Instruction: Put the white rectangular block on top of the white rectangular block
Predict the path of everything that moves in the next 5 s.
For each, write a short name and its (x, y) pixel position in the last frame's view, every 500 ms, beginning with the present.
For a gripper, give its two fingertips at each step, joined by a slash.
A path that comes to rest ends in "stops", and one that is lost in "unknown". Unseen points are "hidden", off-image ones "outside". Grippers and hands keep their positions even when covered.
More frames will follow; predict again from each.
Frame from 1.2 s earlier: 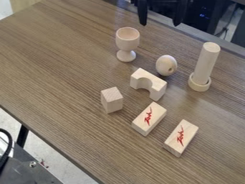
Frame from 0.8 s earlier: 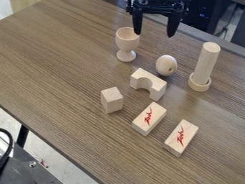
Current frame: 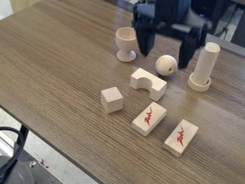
rectangular wooden block with red lettering: (149, 119) (149, 119) (149, 119) (149, 119) (149, 119) (149, 119) (149, 119) (149, 119) (158, 109) (169, 98) (183, 100)
black robot gripper: (145, 56)/(181, 69) (140, 81)/(172, 101) (134, 96)/(164, 116) (127, 108)/(156, 128) (134, 113)/(162, 133) (141, 109)/(169, 128) (141, 108)/(168, 127) (139, 112)/(162, 127) (147, 105)/(169, 118) (158, 93)/(181, 106) (171, 98)/(194, 110)

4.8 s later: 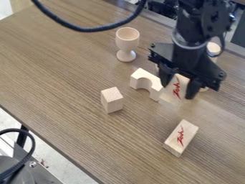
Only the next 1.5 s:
rectangular wooden block with red lettering: (176, 91) (183, 111) (184, 124) (185, 129)
black robot gripper: (165, 86)/(188, 99) (172, 108)/(195, 121) (173, 120)/(196, 133) (175, 124)/(197, 136)

